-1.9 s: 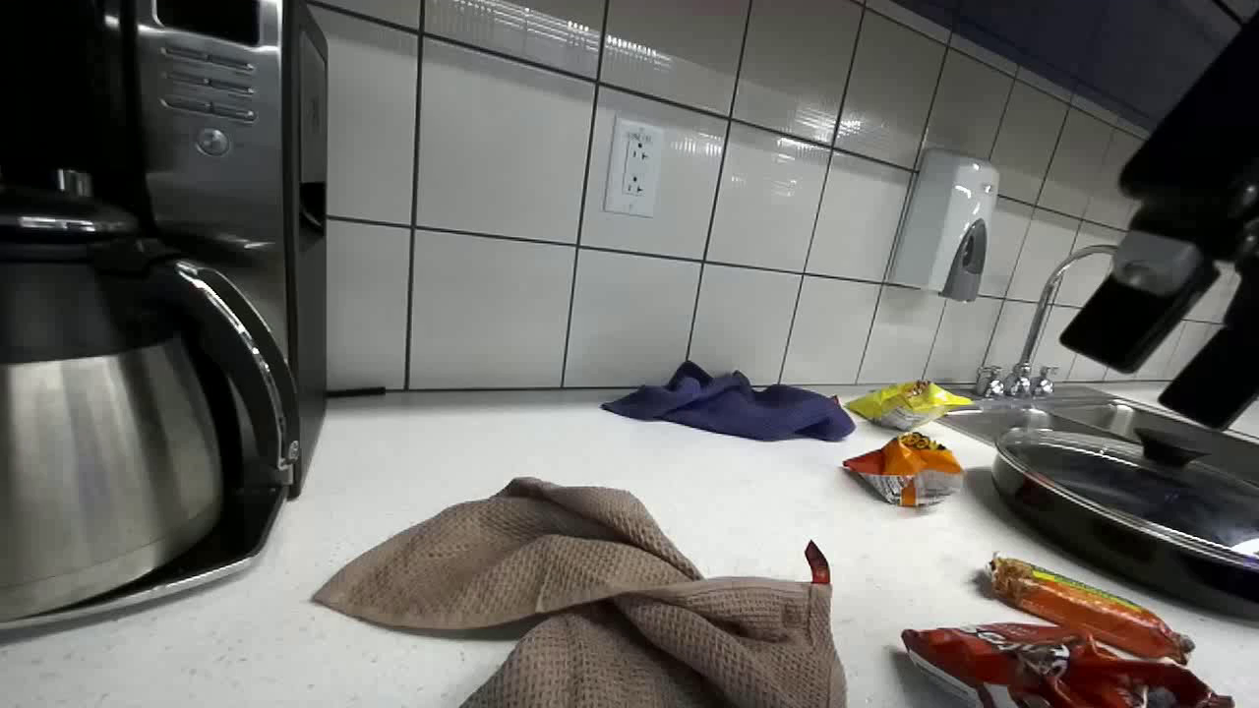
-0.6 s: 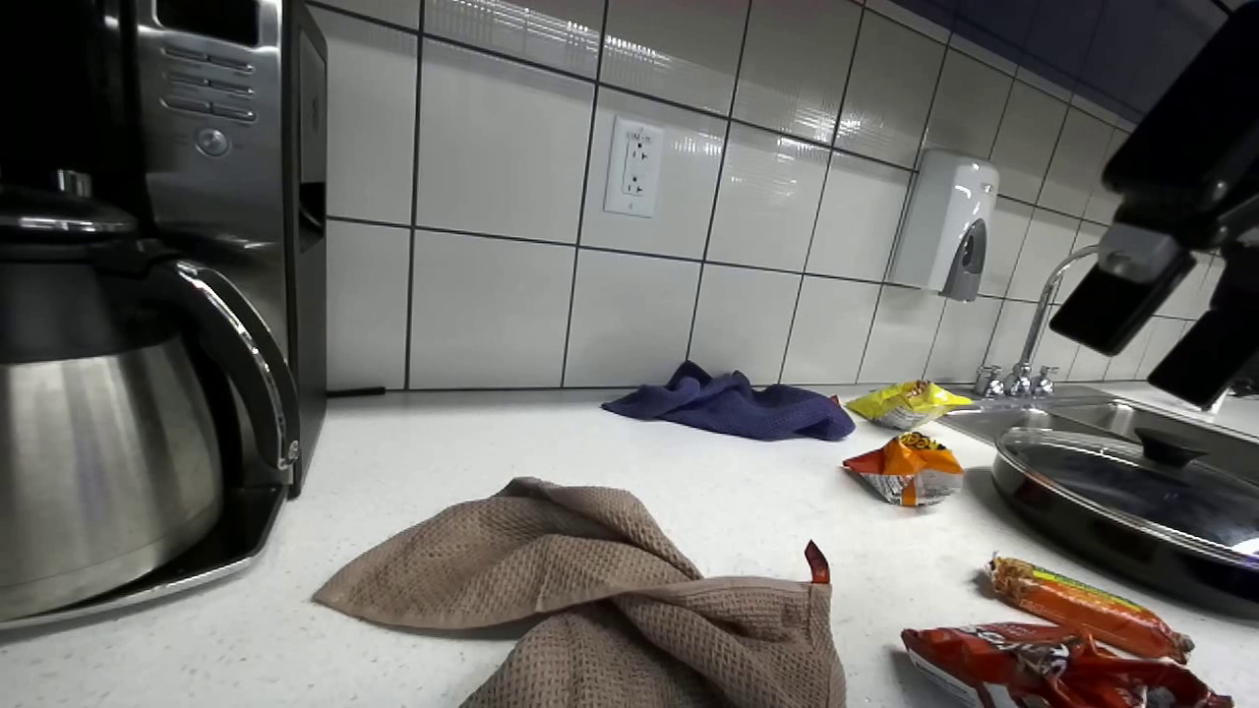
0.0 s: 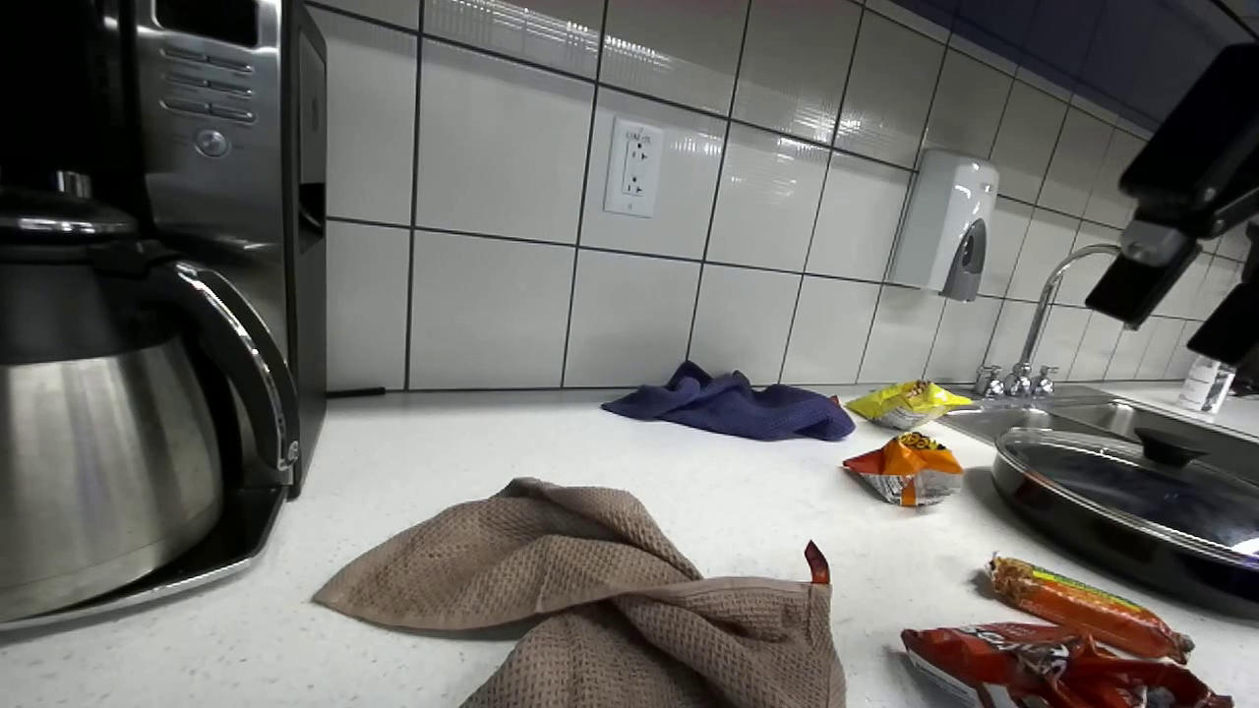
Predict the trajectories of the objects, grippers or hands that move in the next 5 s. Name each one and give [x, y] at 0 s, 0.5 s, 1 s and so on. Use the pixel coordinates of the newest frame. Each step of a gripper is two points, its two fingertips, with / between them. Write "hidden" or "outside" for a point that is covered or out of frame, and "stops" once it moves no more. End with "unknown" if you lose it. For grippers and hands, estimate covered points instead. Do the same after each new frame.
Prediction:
gripper: [1197, 350]/[1114, 317] [1254, 342]/[1158, 312] outside/[1202, 304] outside/[1199, 306] outside/[1199, 307] outside/[1229, 327] outside/[1252, 365] outside/[1200, 374] outside/[1199, 377] outside/[1198, 380] outside/[1188, 394]

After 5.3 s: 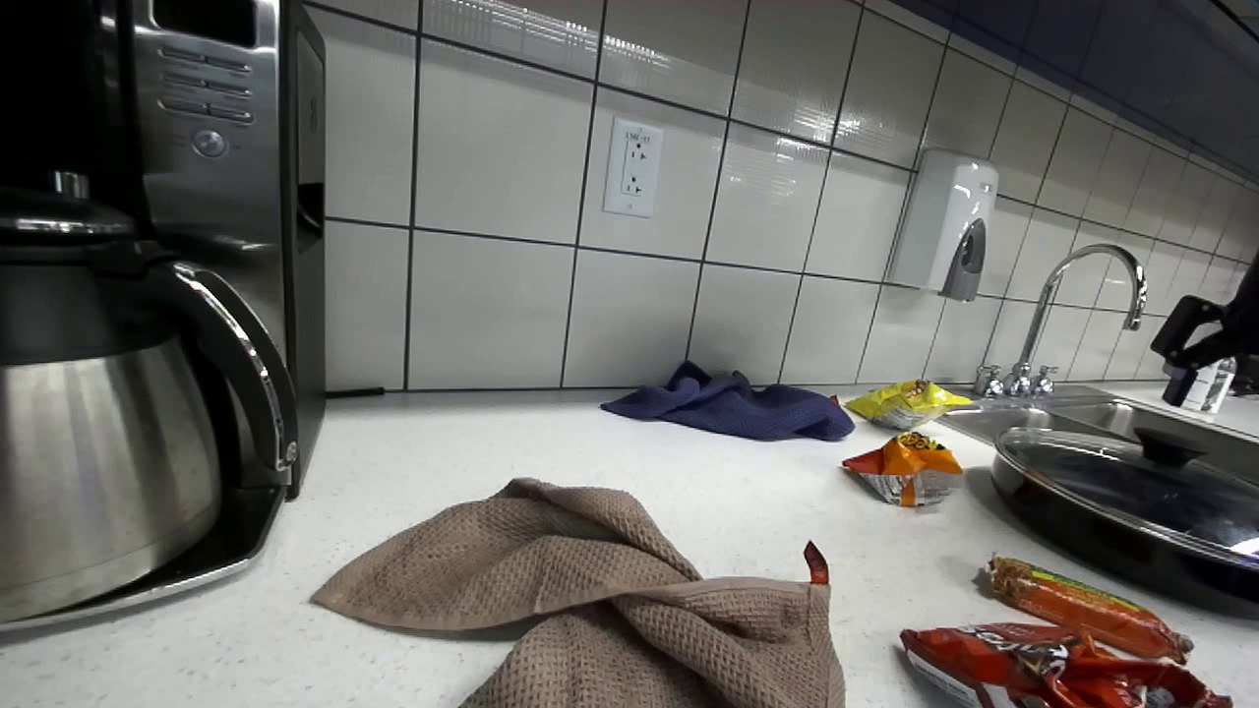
glass lid with black knob: [1157, 484] [1157, 484] [1157, 484] [1157, 484] [1157, 484] [1160, 478] [1168, 456] [1142, 446] [1098, 434] [1059, 427] [1001, 415]
gripper: outside/[1177, 405] [1246, 433]/[1139, 407] [1231, 446]/[1126, 422] [1221, 456]/[1119, 433] [1196, 458]/[1127, 442] [1201, 453]/[1133, 437] [1214, 428]/[1146, 414] [1175, 414]/[1112, 402] [1103, 389]/[1051, 382] [1061, 382]/[1019, 381] [1002, 366]/[968, 368]

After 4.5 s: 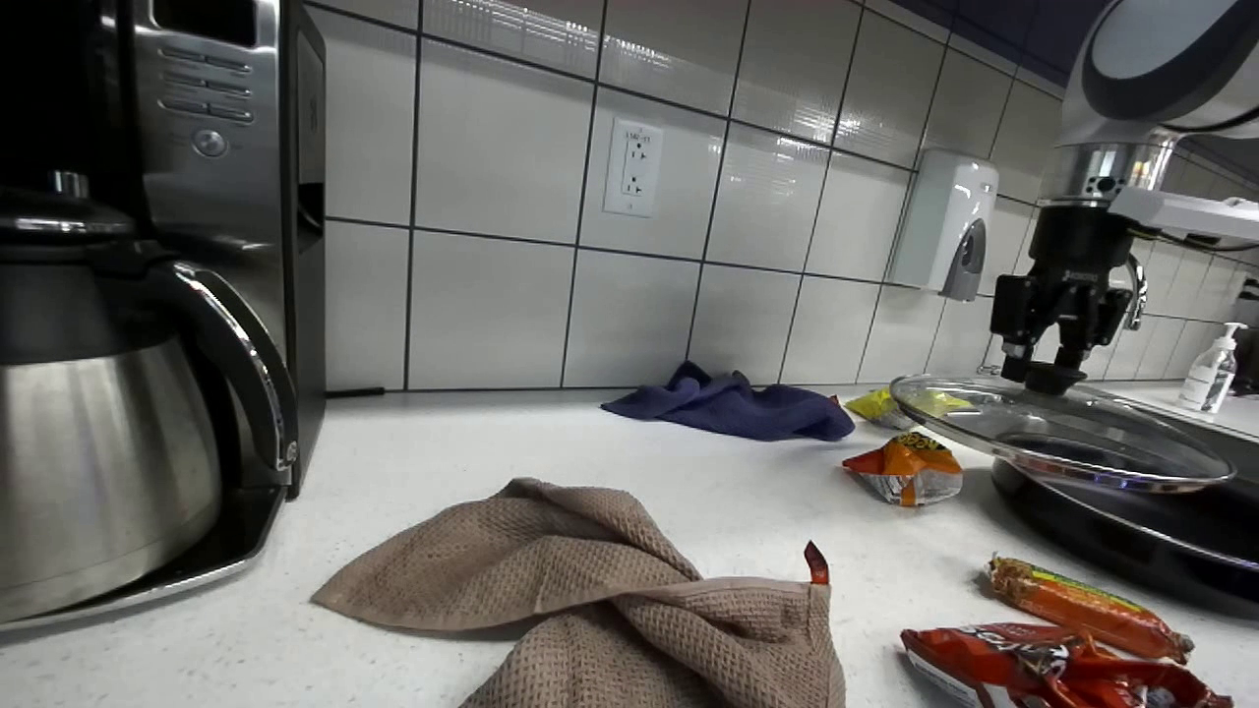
glass lid with black knob: [1056, 427] [997, 414] [940, 418] [879, 424] [801, 430] [755, 443] [735, 469] [726, 491] [720, 499] stops
gripper: [1058, 382]/[1016, 381] [999, 366]/[964, 367] [946, 363]/[917, 368] [876, 367]/[847, 374] [804, 375]/[775, 382] [759, 383]/[730, 392] [743, 410]/[713, 422] [732, 427]/[701, 440] [728, 423]/[691, 438] [735, 376]/[689, 388] [783, 335]/[738, 342]

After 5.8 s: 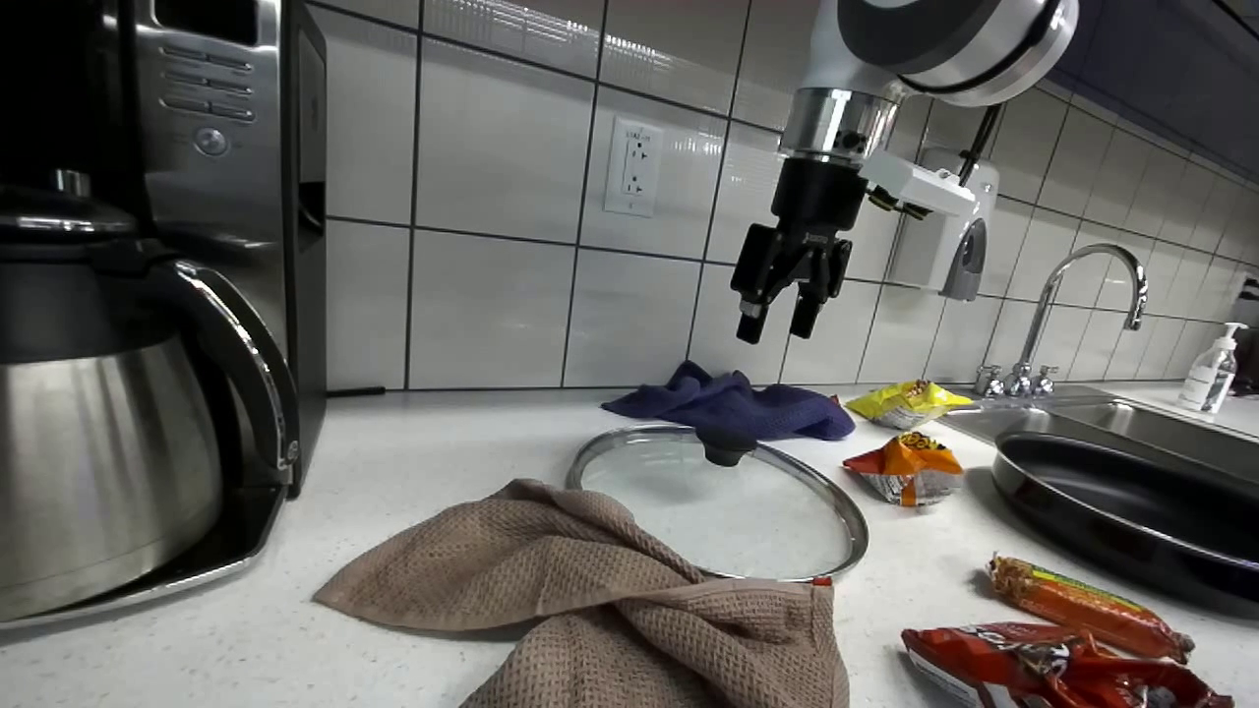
gripper: [794, 334]/[750, 342] [794, 334]/[750, 342] [795, 336]/[751, 344] [830, 356]/[796, 369] [909, 387]/[896, 407] [963, 407]/[964, 431] [967, 407]/[968, 431] [962, 409]/[964, 434] [945, 414]/[945, 442] [931, 414]/[929, 443] [924, 424]/[923, 447]

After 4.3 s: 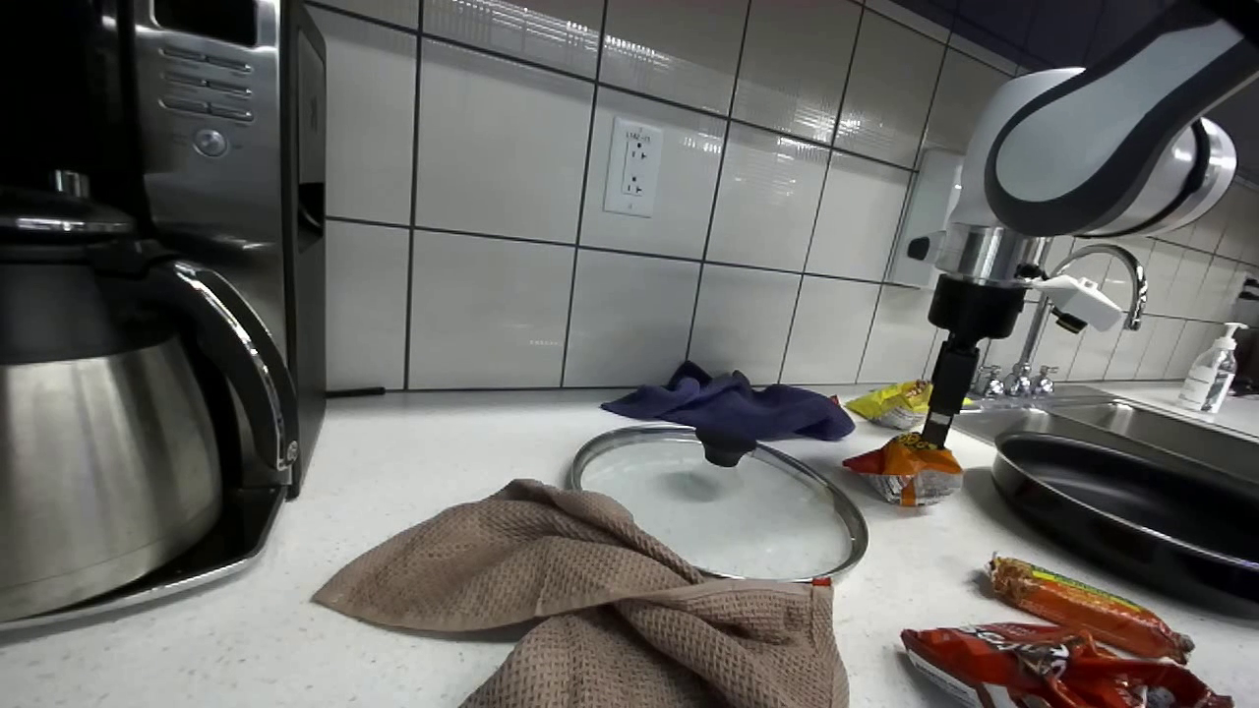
orange snack bag: [907, 470] [907, 470] [907, 468] [915, 444] [924, 420] [947, 403] [1027, 410] [1101, 433] [1121, 474] [1108, 492] [1097, 493]
gripper: [936, 413]/[934, 442] [926, 418]/[924, 446] [922, 433]/[922, 446] [921, 441]/[921, 442] [923, 409]/[923, 410] [959, 371]/[959, 372] [1039, 367]/[1039, 367] [1105, 405]/[1105, 405] [1119, 442]/[1119, 442] [1101, 461]/[1099, 463] [1081, 467]/[1079, 469]

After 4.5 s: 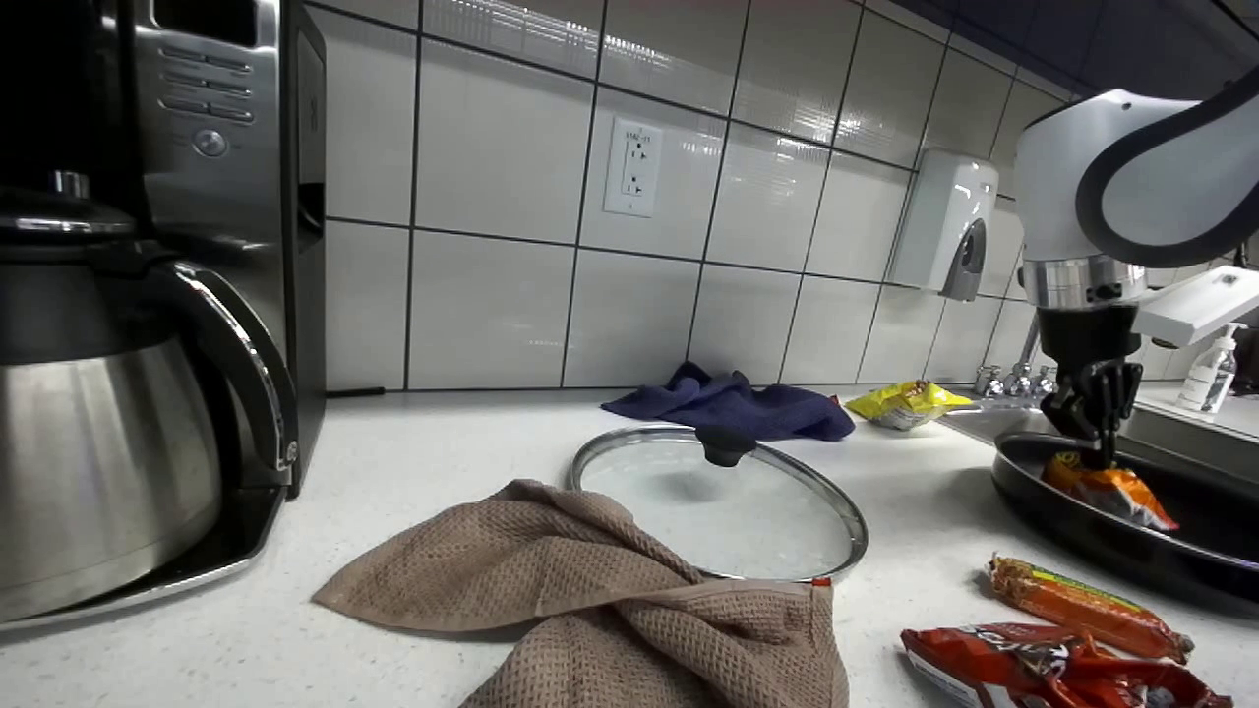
gripper: [1100, 461]/[1096, 464] [1082, 466]/[1078, 469] [1079, 425]/[1050, 447] [1066, 386]/[1017, 410] [1056, 393]/[1000, 409] [1055, 393]/[1000, 410] [1032, 389]/[980, 406] [985, 383]/[944, 407] [961, 382]/[927, 409] stops

